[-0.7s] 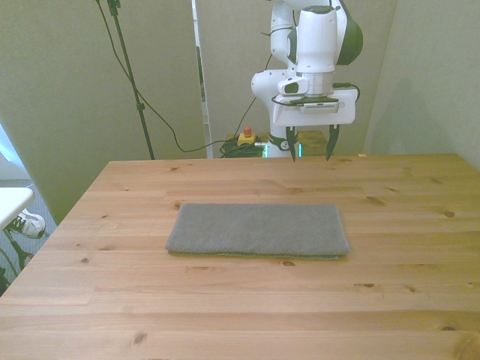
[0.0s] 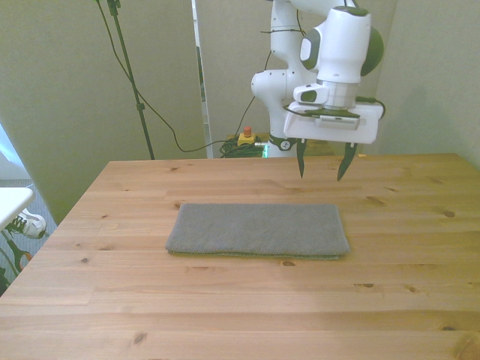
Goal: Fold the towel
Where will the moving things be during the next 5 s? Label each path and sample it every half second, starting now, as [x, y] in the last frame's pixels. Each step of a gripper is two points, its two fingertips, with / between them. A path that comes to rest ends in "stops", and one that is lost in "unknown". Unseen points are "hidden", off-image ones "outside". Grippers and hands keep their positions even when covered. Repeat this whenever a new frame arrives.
gray towel: [257, 230] [257, 230] [257, 230] [257, 230] [257, 230] [257, 230] [257, 230] [257, 229] [256, 228] [246, 219] [230, 215]
gripper: [302, 174]/[336, 177] [326, 198]/[357, 211] [338, 209]/[366, 225] [336, 211]/[362, 227] [315, 212]/[341, 229] [306, 215]/[333, 232] [311, 219]/[331, 231] [317, 223]/[327, 229] [320, 215]/[320, 215] [290, 179]/[290, 179] [247, 173]/[248, 173]

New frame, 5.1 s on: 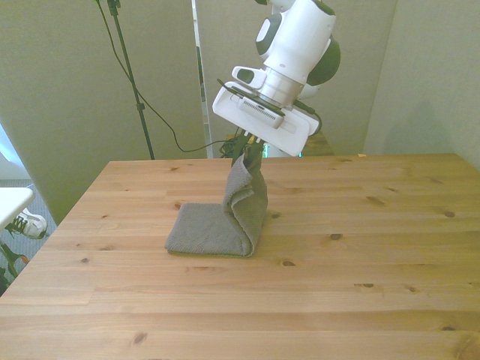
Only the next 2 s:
gray towel: [227, 214] [215, 218] [210, 220] [204, 222] [199, 224]
gripper: [239, 173]/[239, 173] [207, 184]/[207, 184] [192, 188]/[192, 188] [182, 186]/[189, 190] [206, 184]/[228, 191]

